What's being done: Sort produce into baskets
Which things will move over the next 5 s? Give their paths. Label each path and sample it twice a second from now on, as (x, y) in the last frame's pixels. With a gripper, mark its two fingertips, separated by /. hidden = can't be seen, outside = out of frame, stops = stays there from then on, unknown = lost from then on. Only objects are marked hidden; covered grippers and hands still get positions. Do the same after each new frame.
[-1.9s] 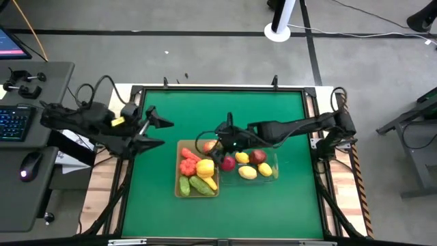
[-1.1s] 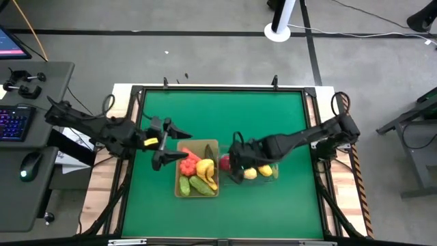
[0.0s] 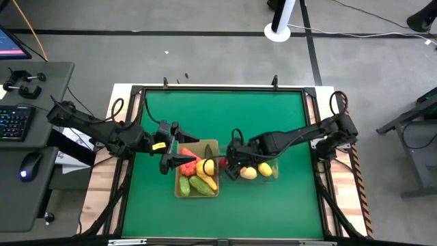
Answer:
robot's left gripper: (199, 141)/(196, 158) (199, 144)/(196, 161) (199, 131)/(192, 143) (187, 127)/(182, 138) (187, 135)/(181, 148) (187, 126)/(181, 138) (187, 128)/(179, 139) (185, 131)/(177, 142) (181, 125)/(173, 136) (181, 122)/(174, 133) (181, 120)/(174, 131)
robot's right gripper: (229, 170)/(240, 158) (246, 167)/(258, 153) (271, 169)/(285, 159) (278, 173)/(289, 164) (280, 171)/(285, 161) (293, 157)/(285, 150) (306, 141)/(295, 131) (299, 147)/(290, 135) (305, 135)/(300, 117) (296, 141)/(291, 124) (290, 134)/(287, 118)

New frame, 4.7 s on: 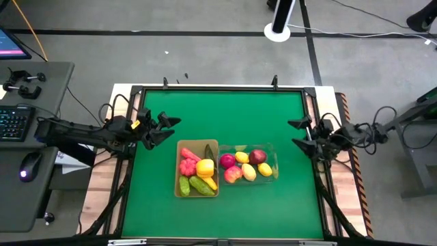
yellow bell pepper: (205, 168) (205, 168) (205, 168) (205, 168) (205, 168) (205, 168) (205, 168) (204, 167) (202, 163) stops
robot's left gripper: (181, 121)/(174, 131) (181, 120)/(175, 131) (181, 120)/(174, 131) (181, 120)/(175, 131) (181, 120)/(174, 131) (177, 121)/(170, 134) (179, 129)/(173, 141) (180, 143)/(181, 155) (183, 138)/(182, 152) (181, 140)/(180, 154) (173, 136)/(169, 151)
robot's right gripper: (293, 139)/(288, 123) (290, 135)/(285, 119) (289, 137)/(284, 122) (286, 138)/(283, 122) (281, 143)/(278, 126) (277, 150)/(272, 139) stops

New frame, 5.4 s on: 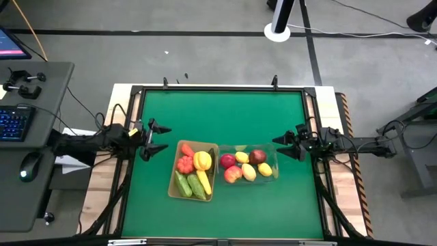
robot's right gripper: (277, 149)/(272, 141) (277, 149)/(272, 141) (277, 149)/(272, 141) (277, 149)/(272, 141) (276, 149)/(272, 138) (277, 151)/(273, 136) stops

